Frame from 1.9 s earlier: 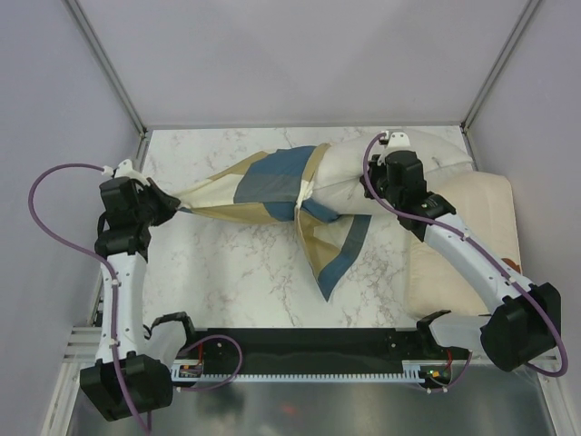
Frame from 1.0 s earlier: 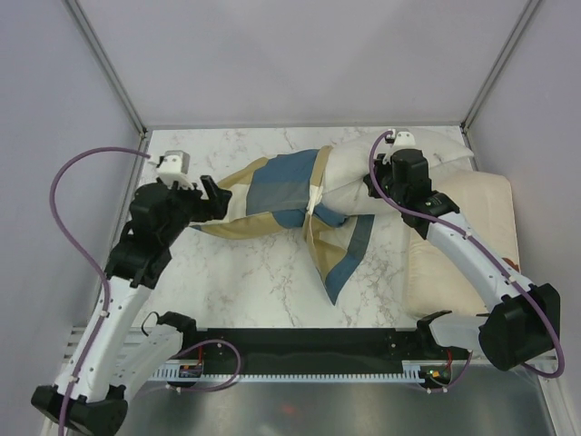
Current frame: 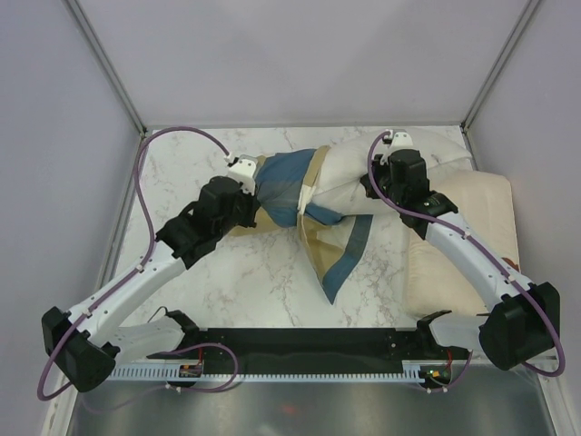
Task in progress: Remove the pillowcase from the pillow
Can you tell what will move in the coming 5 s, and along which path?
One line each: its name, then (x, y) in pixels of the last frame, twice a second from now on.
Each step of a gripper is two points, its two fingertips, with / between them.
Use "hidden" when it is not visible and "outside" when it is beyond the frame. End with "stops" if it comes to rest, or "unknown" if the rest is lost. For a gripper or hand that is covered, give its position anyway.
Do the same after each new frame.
blue, tan and cream pillowcase: (289, 209) (289, 210) (289, 210) (289, 210) (287, 206) (274, 200) (271, 199) (286, 199) (295, 207) (267, 207) (251, 208)
white pillow: (368, 176) (369, 175) (369, 175) (369, 175) (367, 175) (350, 175) (348, 174) (365, 168) (372, 167) (349, 177) (336, 187)
cream pillow with bear print: (461, 243) (461, 243) (461, 243) (461, 243) (461, 243) (461, 243) (461, 243) (457, 242) (444, 237) stops
robot's left gripper: (256, 203)/(258, 203) (196, 197)/(196, 197) (222, 199)/(224, 200) (239, 204)/(263, 220) (252, 206)/(252, 206) (225, 191)/(225, 191) (214, 188)/(214, 188) (163, 193)/(163, 193) (216, 194)/(222, 195) (256, 202)/(281, 207) (253, 207)/(268, 208)
robot's right gripper: (365, 179)/(365, 179) (368, 178)/(368, 178) (367, 178)/(367, 178) (366, 177)/(366, 177) (364, 178)/(364, 178) (353, 171)/(353, 171) (355, 171)/(355, 171) (392, 162)/(392, 162) (373, 165)/(373, 165) (336, 180)/(336, 180) (327, 192)/(327, 192)

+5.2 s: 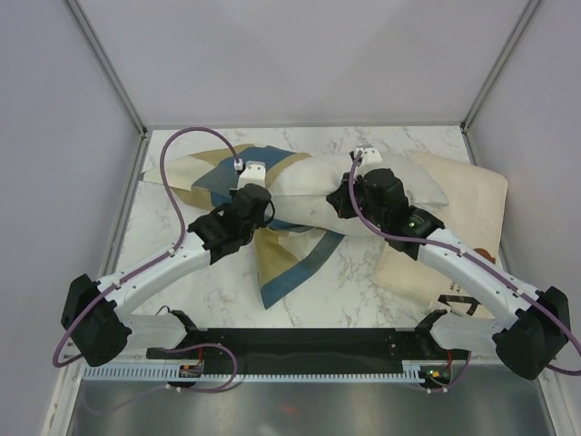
blue, tan and cream pillowcase: (249, 209) (243, 218) (235, 211) (233, 221) (237, 231) (233, 221) (228, 214) (223, 233) (232, 249) stops
white pillow: (334, 192) (327, 196) (316, 176) (317, 179) (320, 187) (318, 183) (320, 188) (316, 196) (318, 191) (310, 183) (297, 176)
robot's left gripper: (254, 206)/(254, 206) (221, 192)/(221, 192) (202, 172)/(202, 172) (209, 179)/(209, 179) (220, 174)/(231, 173) (225, 199)/(255, 200) (246, 200)/(261, 199) (247, 213)/(247, 213) (255, 195)/(255, 195) (248, 197)/(248, 197) (243, 195)/(243, 195)
robot's right gripper: (330, 196)/(330, 196) (332, 196)/(332, 196) (332, 161)/(332, 161) (329, 164)/(329, 164) (310, 157)/(310, 157) (306, 145)/(306, 145) (308, 158)/(308, 158) (310, 149)/(310, 149) (333, 124)/(363, 121) (327, 226)/(353, 219) (326, 203)/(326, 203)

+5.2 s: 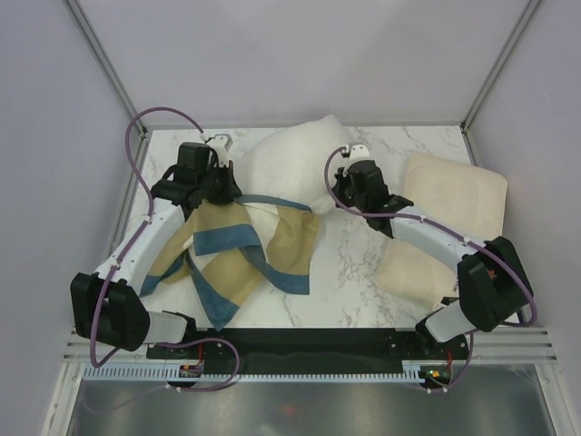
blue, tan and cream pillowcase: (234, 252) (230, 249) (227, 246) (227, 246) (235, 242) (240, 244) (253, 245) (256, 244) (252, 241) (253, 224) (257, 219)
white pillow: (290, 173) (302, 181) (313, 189) (319, 190) (326, 185) (327, 182) (337, 171) (340, 164) (338, 164) (332, 160) (330, 156)
robot's left gripper: (240, 193)/(240, 193) (251, 179)/(280, 191) (262, 217)/(293, 229) (271, 227)/(272, 228) (258, 227)/(259, 228) (246, 232)/(247, 232) (291, 235)/(291, 235) (306, 213)/(306, 213) (293, 223)/(293, 223) (254, 213)/(285, 227) (226, 232)/(260, 239)
robot's right gripper: (335, 190)/(335, 190) (358, 190)/(358, 190) (334, 206)/(334, 206) (338, 204)/(338, 204) (369, 169)/(369, 169) (373, 160)/(373, 160) (367, 129)/(393, 133) (326, 206)/(352, 209) (304, 202)/(328, 210) (303, 191)/(303, 191) (307, 180)/(307, 180)

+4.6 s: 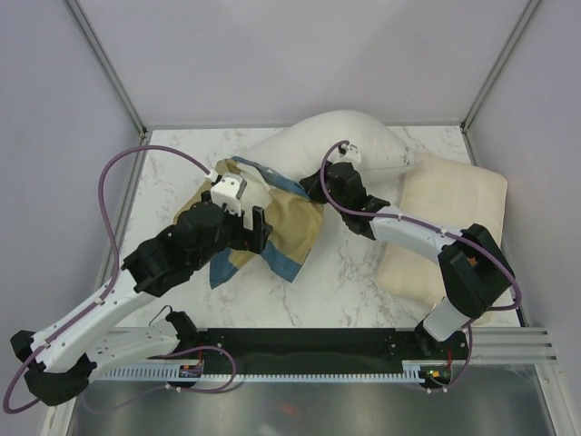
blue, tan and cream pillowcase: (254, 218) (258, 218) (265, 212) (264, 202) (260, 196) (256, 190) (246, 197) (217, 217) (197, 230) (195, 234) (193, 239)
white pillow: (330, 158) (332, 157) (341, 157) (349, 154) (349, 150) (349, 147) (356, 148) (370, 157) (380, 167) (383, 171) (385, 175)
robot's left gripper: (240, 216)/(272, 227) (231, 232)/(262, 238) (240, 226)/(240, 226) (206, 212)/(206, 212) (190, 207)/(190, 207) (172, 207)/(172, 207) (157, 210)/(157, 210) (128, 199)/(128, 199) (105, 193)/(125, 182) (104, 192)/(142, 176) (109, 190)/(148, 176)
robot's right gripper: (304, 182)/(304, 182) (306, 180)/(306, 180) (330, 172)/(330, 172) (347, 153)/(347, 153) (356, 151)/(356, 151) (378, 138)/(378, 138) (387, 136)/(387, 136) (404, 133)/(404, 133) (411, 147)/(417, 150) (420, 142)/(453, 149) (419, 163)/(452, 168)

